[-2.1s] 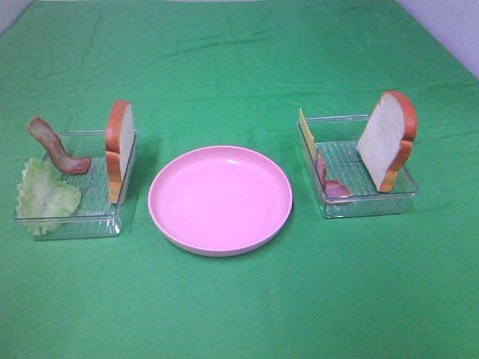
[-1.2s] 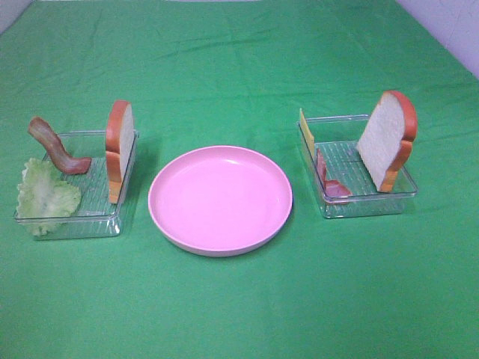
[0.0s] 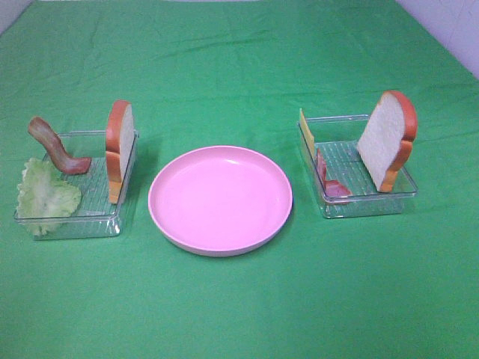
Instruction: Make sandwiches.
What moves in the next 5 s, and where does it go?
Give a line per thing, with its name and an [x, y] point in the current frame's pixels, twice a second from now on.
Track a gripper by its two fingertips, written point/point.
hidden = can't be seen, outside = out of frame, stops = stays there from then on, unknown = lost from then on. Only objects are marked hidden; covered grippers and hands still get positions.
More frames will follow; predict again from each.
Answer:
white bread slice: [119, 150] [119, 150] [119, 150] [119, 150] [119, 150] [119, 150] [117, 151] [134, 143] [174, 122] [218, 144] [239, 179]
left gripper: outside outside outside outside [72, 119]/[130, 120] [104, 136]/[154, 142] [107, 140]/[137, 145] [127, 131]/[145, 133] [165, 110]/[183, 109] [206, 133]/[224, 129] [229, 168]/[245, 163]

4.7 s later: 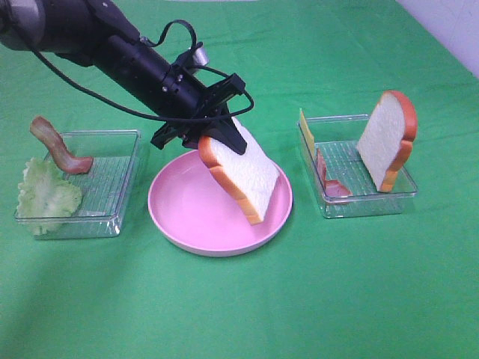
white bread slice: [239, 169] [239, 188] [230, 192] [223, 203] stops
green lettuce leaf: [46, 196] [46, 196] [46, 196] [46, 196] [46, 196] [46, 196] [46, 196] [46, 196] [47, 196] [56, 175] [121, 138]
left gripper: [227, 159]/[243, 153] [231, 177]/[247, 172] [193, 173]/[238, 166] [131, 103]/[182, 106] [29, 58]/[95, 65] [0, 123]/[9, 127] [2, 154]/[29, 157] [11, 170]/[36, 171] [20, 180]/[37, 180] [38, 158]/[45, 158] [106, 120]/[112, 118]

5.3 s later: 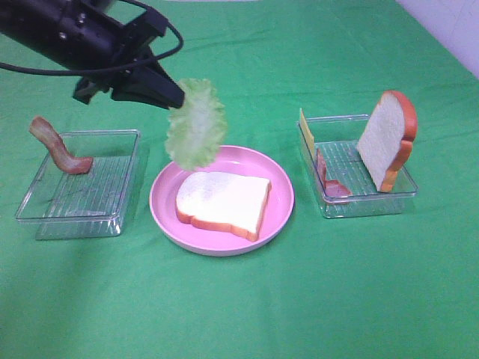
green lettuce leaf: [195, 124] [255, 180] [237, 182] [232, 187] [228, 191] stops
reddish-brown bacon strip: [58, 149] [58, 149] [58, 149] [58, 149] [58, 149] [58, 149] [58, 149] [59, 147] [59, 145] [61, 125] [123, 97]
left gripper: [176, 108]/[182, 104] [239, 167]/[245, 164] [215, 168]/[221, 165] [172, 142]/[203, 137] [86, 119]/[137, 117] [9, 124]/[49, 125] [0, 139]/[43, 138] [8, 141]/[46, 140] [22, 136]/[39, 135] [37, 114]/[43, 113] [109, 84]/[115, 82]

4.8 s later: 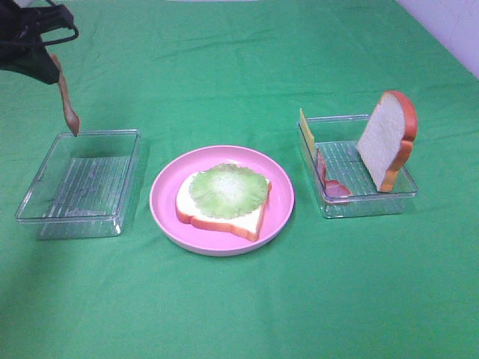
reddish-brown bacon strip: [65, 96] [210, 99] [273, 168] [245, 178] [238, 186] stops
left gripper: [51, 83]/[57, 82] [197, 85]/[203, 82] [259, 159]/[265, 156] [209, 173]/[215, 172] [176, 184]/[224, 185] [96, 110]/[165, 127] [4, 17]/[100, 33] outside outside outside outside

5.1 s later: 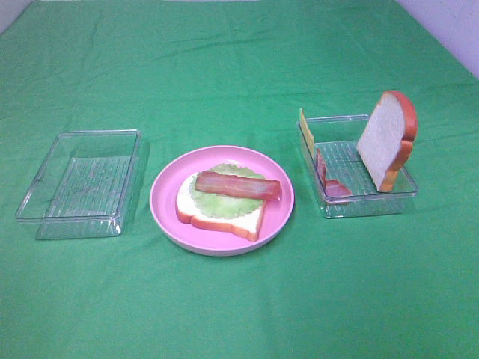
pink bacon strip: [329, 180] [329, 180] [329, 180] [329, 180] [329, 180] [329, 180] [329, 175] [306, 135] [224, 134] [183, 173] [211, 189]
right gripper: outside outside outside [400, 103]/[444, 111] [361, 132]/[395, 136] [323, 161]/[346, 160] [318, 158]/[327, 159] [309, 113]/[314, 115] [230, 106]/[236, 110] [192, 152]/[198, 155] [229, 168]/[246, 169]

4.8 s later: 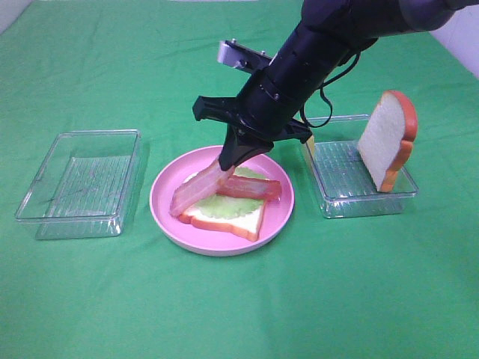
pink bacon strip: [203, 185] [221, 194] stops
yellow cheese slice: [307, 137] [307, 137] [307, 137] [307, 137] [307, 137] [308, 141] [308, 139] [298, 109] [251, 117] [199, 160] [198, 185]
right gripper: [221, 167]/[226, 170] [242, 166]/[275, 165] [275, 114]/[321, 110] [286, 108]/[334, 102] [285, 133]/[325, 128] [292, 143]/[312, 140] [300, 137]/[307, 136] [297, 101]/[302, 102] [250, 102]/[256, 105] [196, 141]/[201, 145] [210, 169]/[214, 173]

